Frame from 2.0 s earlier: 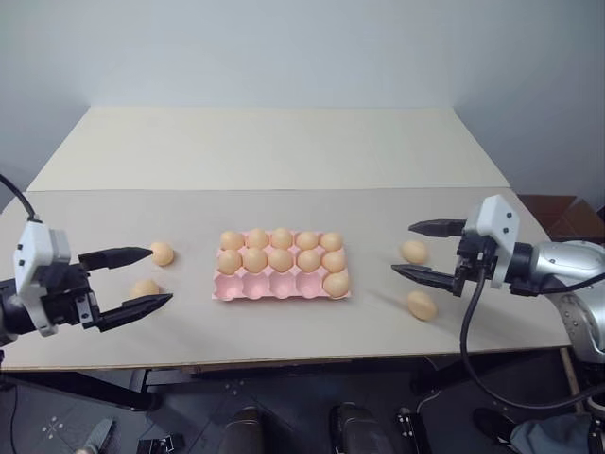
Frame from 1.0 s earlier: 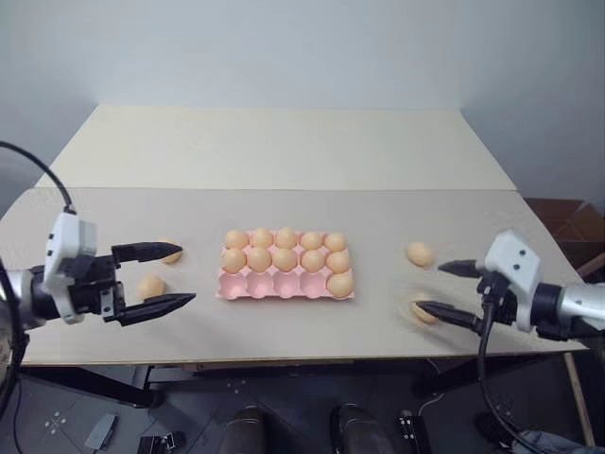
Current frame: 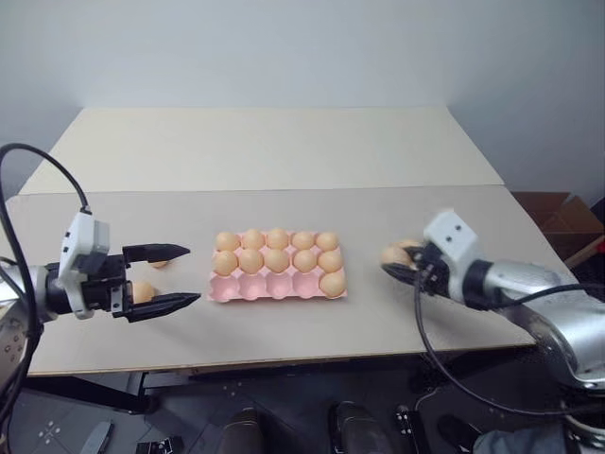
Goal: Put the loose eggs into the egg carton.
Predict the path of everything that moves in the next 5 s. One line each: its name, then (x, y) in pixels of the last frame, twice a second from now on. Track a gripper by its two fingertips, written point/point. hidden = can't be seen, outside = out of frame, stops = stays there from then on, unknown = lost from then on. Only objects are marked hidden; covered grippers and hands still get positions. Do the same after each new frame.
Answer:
beige egg: (396, 259) (365, 268) (335, 276) (310, 283) (310, 283) (310, 283) (310, 283) hidden (310, 283) stops
beige egg: (414, 252) (414, 252) (414, 252) (414, 252) (414, 252) (407, 246) (391, 231) (301, 257) (282, 278) stops
left gripper: (191, 251)/(201, 295) (181, 252)/(193, 295) (171, 254)/(185, 296) (151, 253)/(169, 292) (161, 251)/(177, 290) (180, 241)/(195, 281) (177, 244)/(192, 282) (171, 244)/(187, 283) (168, 249)/(184, 287) (151, 261)/(172, 293) (125, 282)/(154, 300)
right gripper: (402, 249)/(381, 266) (407, 246)/(386, 270) (412, 244)/(391, 275) (435, 256)/(415, 292) (443, 254)/(420, 283) (426, 231)/(398, 250) (400, 221)/(377, 236) (309, 247)/(289, 264) (286, 247)/(263, 276) (337, 231)/(314, 266) (400, 240)/(378, 275)

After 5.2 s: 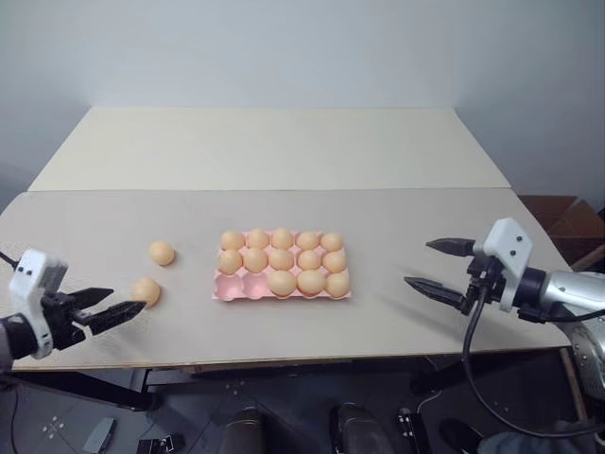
beige egg: (145, 292) (147, 291) (152, 289) (196, 281) (251, 276) (256, 283) stops
beige egg: (162, 253) (162, 253) (162, 253) (162, 253) (162, 253) (162, 253) (162, 253) (162, 253) hidden hidden (207, 237)
left gripper: (114, 290)/(147, 303) (126, 288)/(163, 293) (140, 285)/(175, 291) (190, 272)/(213, 286) (252, 259)/(266, 286) (186, 259)/(206, 291) (119, 261)/(150, 289) (132, 250)/(169, 260) (154, 236)/(181, 243) (182, 221)/(199, 233) (222, 227)/(232, 244)
right gripper: (425, 244)/(404, 278) (419, 237)/(397, 273) (418, 233)/(395, 270) (415, 233)/(390, 270) (412, 235)/(385, 271) (408, 237)/(383, 273) (405, 239)/(383, 277) (405, 236)/(386, 276) (408, 230)/(386, 270) (412, 225)/(387, 263) (414, 224)/(385, 260)

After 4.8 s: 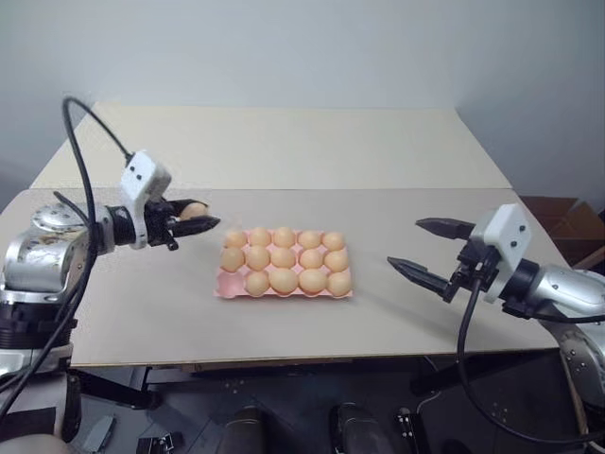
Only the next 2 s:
beige egg: (194, 215) (226, 270) (227, 275) (229, 280) (230, 283)
left gripper: (208, 205)/(221, 219) (244, 260)/(248, 280) (200, 256)/(212, 283) (157, 252)/(176, 286) (130, 248)/(155, 286)

